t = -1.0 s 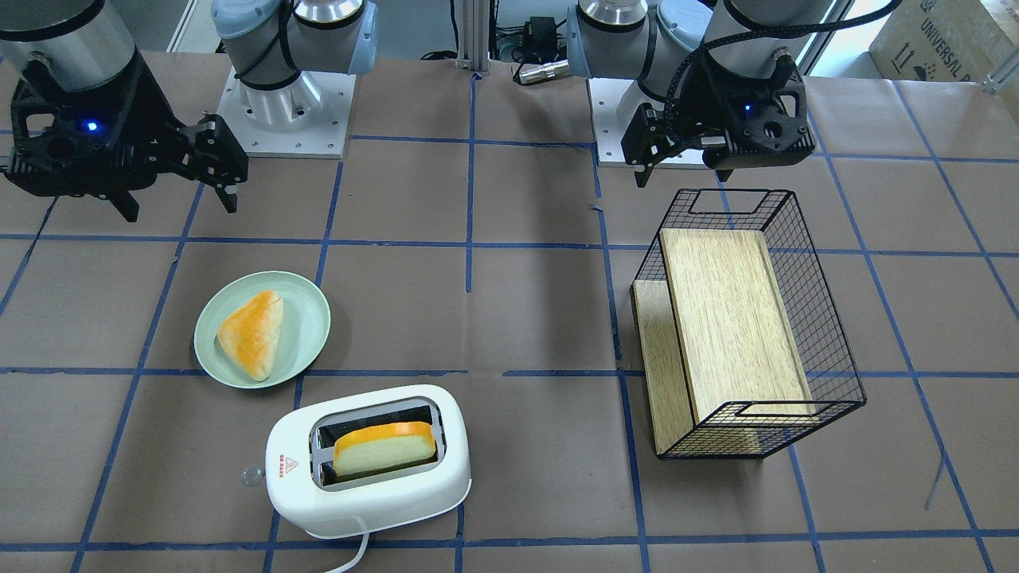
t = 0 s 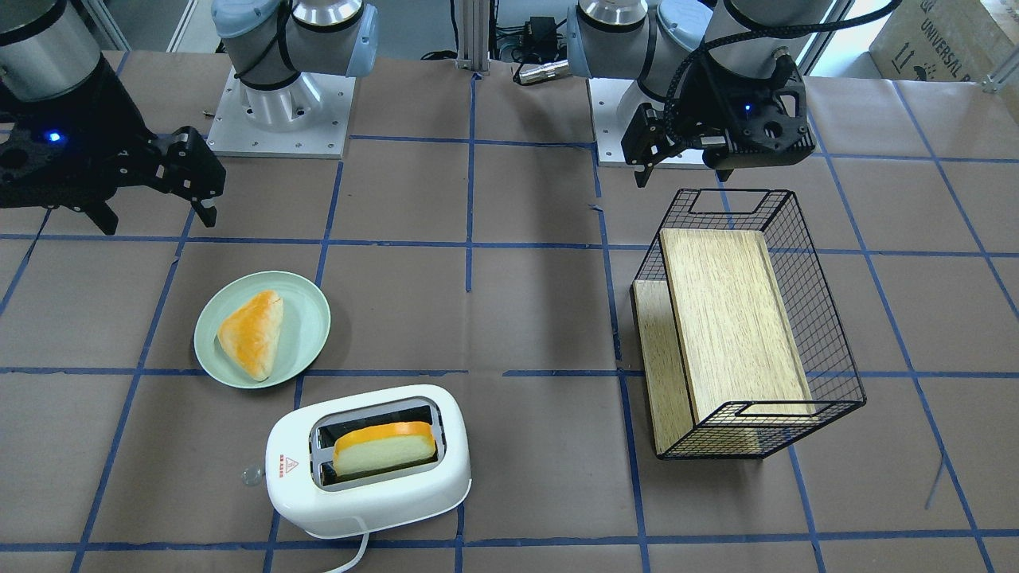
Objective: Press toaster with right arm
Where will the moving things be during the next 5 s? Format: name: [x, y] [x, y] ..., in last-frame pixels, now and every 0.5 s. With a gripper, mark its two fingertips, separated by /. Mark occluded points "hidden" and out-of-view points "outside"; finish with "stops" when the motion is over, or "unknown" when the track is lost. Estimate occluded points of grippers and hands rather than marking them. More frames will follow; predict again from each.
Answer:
robot's right gripper: [211, 224]/[120, 231] [177, 299]/[138, 308] [166, 395]/[166, 395] [213, 442]/[213, 442] [234, 463]/[234, 463] [245, 473]/[245, 473] [260, 475]/[259, 475] [263, 479]/[262, 479] [264, 480]/[264, 480] [266, 485]/[266, 485] [252, 490]/[249, 491]

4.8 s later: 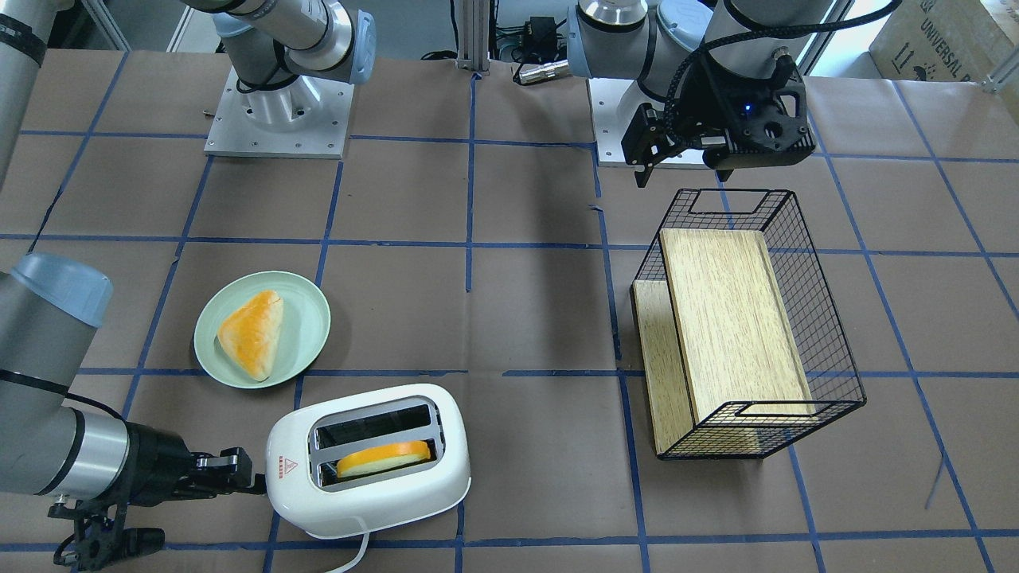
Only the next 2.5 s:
robot's right gripper: [265, 487]/[264, 487] [212, 490]/[164, 505] [182, 402]/[76, 428] [230, 250]/[137, 273] [242, 192]/[153, 207] [234, 191]/[145, 203]

